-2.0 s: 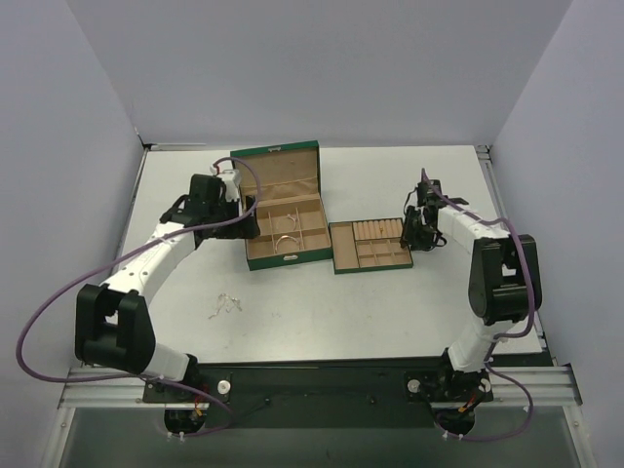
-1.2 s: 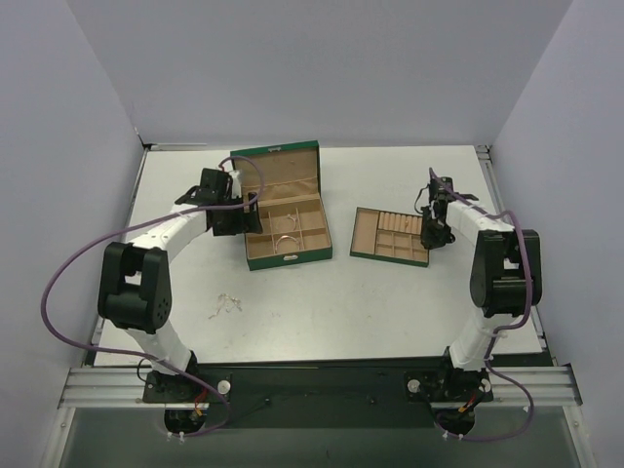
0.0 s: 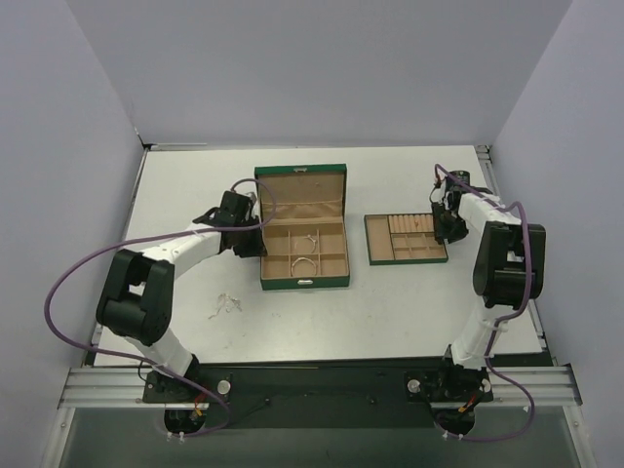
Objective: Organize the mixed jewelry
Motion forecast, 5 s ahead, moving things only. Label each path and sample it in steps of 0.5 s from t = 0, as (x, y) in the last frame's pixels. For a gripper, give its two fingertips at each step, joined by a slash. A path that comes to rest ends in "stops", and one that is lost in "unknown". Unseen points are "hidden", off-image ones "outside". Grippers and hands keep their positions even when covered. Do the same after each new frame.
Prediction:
thin silver necklace: (226, 305) (226, 305) (226, 305) (226, 305) (226, 305) (226, 305) (226, 305) (226, 305) (227, 305) (227, 304) (242, 283)
robot's left gripper: (262, 254)/(266, 253) (262, 267)/(266, 265) (268, 266)/(272, 264) (259, 270)/(278, 262) (224, 298)/(243, 288) (227, 301)/(244, 293) (233, 298)/(245, 293) (237, 297)/(245, 294) (240, 296)/(246, 294) (243, 294)/(243, 294) (255, 256)/(255, 256)
robot's right gripper: (440, 242)/(448, 242) (418, 219)/(444, 219) (392, 249)/(416, 251) (385, 244)/(409, 248) (382, 243)/(406, 246) (381, 242)/(405, 245) (380, 244)/(404, 246) (380, 244)/(404, 247) (382, 248)/(405, 251) (383, 250)/(406, 252) (379, 241)/(402, 244)

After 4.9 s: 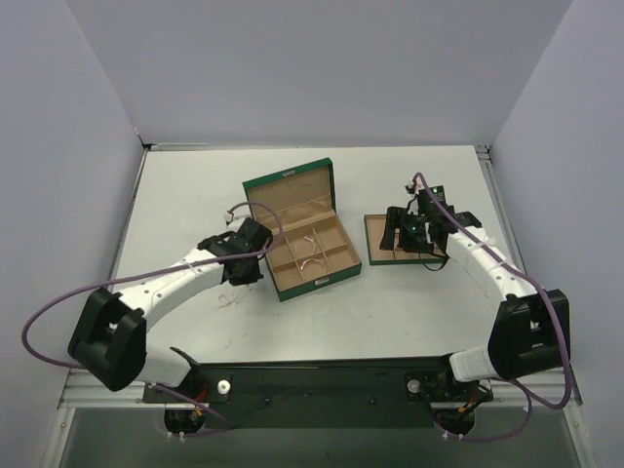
thin silver necklace: (233, 295) (269, 245) (301, 229) (313, 226) (315, 224) (316, 221) (316, 219) (316, 216) (315, 221) (321, 225) (324, 220)
robot's left gripper: (248, 279)/(249, 279) (268, 231)/(269, 231) (301, 211)/(301, 212) (315, 211)/(316, 211) (319, 209)/(320, 209) (322, 206)/(323, 206) (320, 201)/(320, 201) (315, 196)/(315, 196) (312, 201)/(312, 201) (294, 243)/(294, 243) (291, 231)/(307, 231)
robot's right gripper: (381, 247)/(405, 250) (371, 235)/(393, 238) (340, 226)/(359, 225) (319, 217)/(338, 216) (313, 215)/(330, 214) (306, 220)/(321, 220) (309, 227)/(318, 228) (315, 229)/(321, 230) (321, 229)/(324, 229) (335, 205)/(337, 205) (328, 195)/(331, 194)

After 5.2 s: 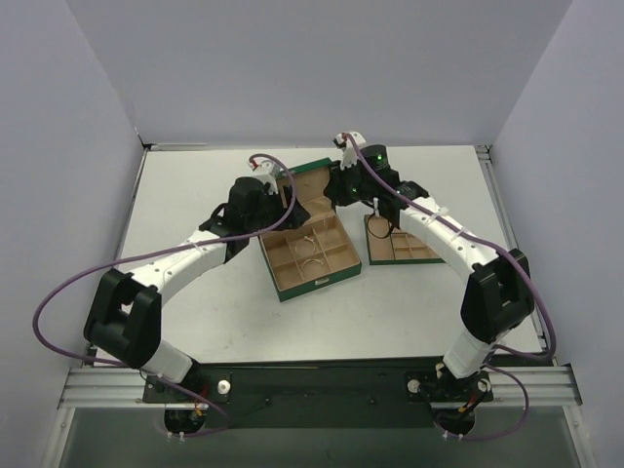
thin silver necklace: (323, 215) (327, 213) (331, 211) (328, 214) (325, 214) (319, 211) (312, 206) (306, 204) stops
robot's left gripper: (290, 215)/(309, 215) (305, 197)/(321, 198) (310, 188)/(325, 191) (321, 191)/(332, 193) (328, 191)/(328, 191) (315, 185)/(315, 185) (301, 189)/(301, 189) (299, 183)/(299, 183) (297, 186)/(297, 186) (296, 189)/(296, 189) (295, 191)/(295, 191)
robot's right gripper: (325, 192)/(328, 191) (317, 182)/(319, 181) (319, 192)/(321, 190) (319, 192)/(321, 191) (325, 189)/(327, 187) (329, 188)/(332, 187) (320, 184)/(322, 183) (316, 179)/(319, 179) (315, 179)/(317, 179) (313, 180)/(316, 180) (312, 184)/(317, 184)

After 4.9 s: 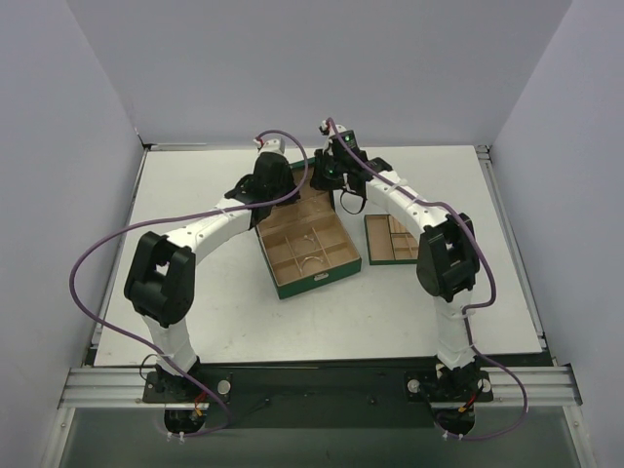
green jewelry box: (300, 226) (300, 226) (301, 229) (300, 228) (301, 226) (301, 225) (301, 225) (302, 228) (304, 243) (305, 251) (305, 255)
thin silver necklace: (303, 200) (303, 201) (305, 202) (305, 200) (307, 198) (308, 197) (308, 197) (309, 199) (310, 212) (310, 219) (308, 223)
robot's left gripper: (295, 191)/(295, 191) (285, 196)/(299, 193) (283, 203)/(301, 203) (278, 212)/(297, 214) (283, 198)/(301, 204) (279, 197)/(297, 204) (279, 196)/(297, 203) (276, 205)/(295, 212) (272, 210)/(291, 220) (284, 234)/(302, 248) (270, 240)/(288, 254)
robot's right gripper: (312, 184)/(316, 184) (317, 196)/(330, 195) (322, 198)/(337, 199) (317, 201)/(332, 203) (316, 206)/(331, 207) (326, 226)/(341, 226) (338, 236)/(350, 236) (343, 241)/(346, 241) (347, 253)/(351, 252) (351, 265)/(354, 264) (350, 266)/(354, 265)

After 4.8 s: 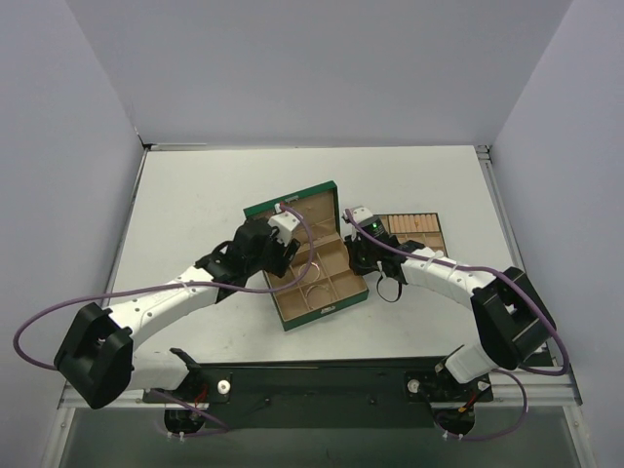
robot's left gripper: (273, 244)/(291, 257) (272, 233)/(291, 246) (272, 235)/(288, 246) (275, 241)/(275, 241) (276, 242)/(276, 242) (277, 244)/(277, 244) stops
robot's right gripper: (351, 266)/(354, 264) (348, 265)/(351, 263) (346, 263)/(349, 262) (345, 263)/(349, 262) (342, 272)/(358, 267) (331, 250)/(349, 247) (305, 242)/(323, 237) (303, 238)/(318, 235) (306, 236)/(311, 235) (307, 235)/(310, 234) (305, 223)/(307, 222)

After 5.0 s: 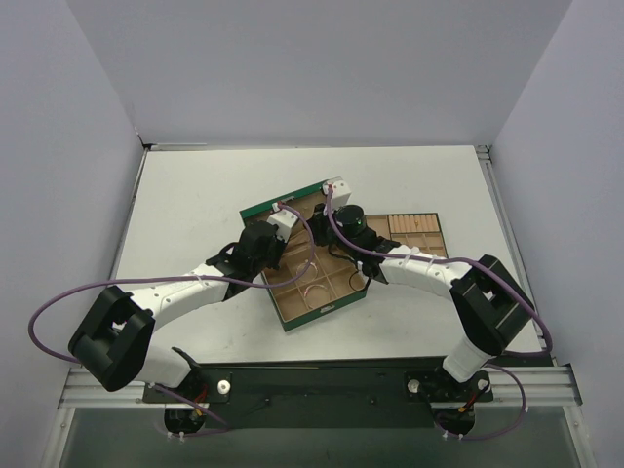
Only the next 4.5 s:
robot's right gripper: (305, 223)/(307, 222) (300, 216)/(302, 215) (296, 207)/(298, 206) (295, 205)/(297, 204) (302, 220)/(305, 219) (307, 229)/(314, 227) (316, 227)/(332, 222) (327, 232)/(334, 230) (318, 233)/(322, 232) (311, 231)/(315, 230)

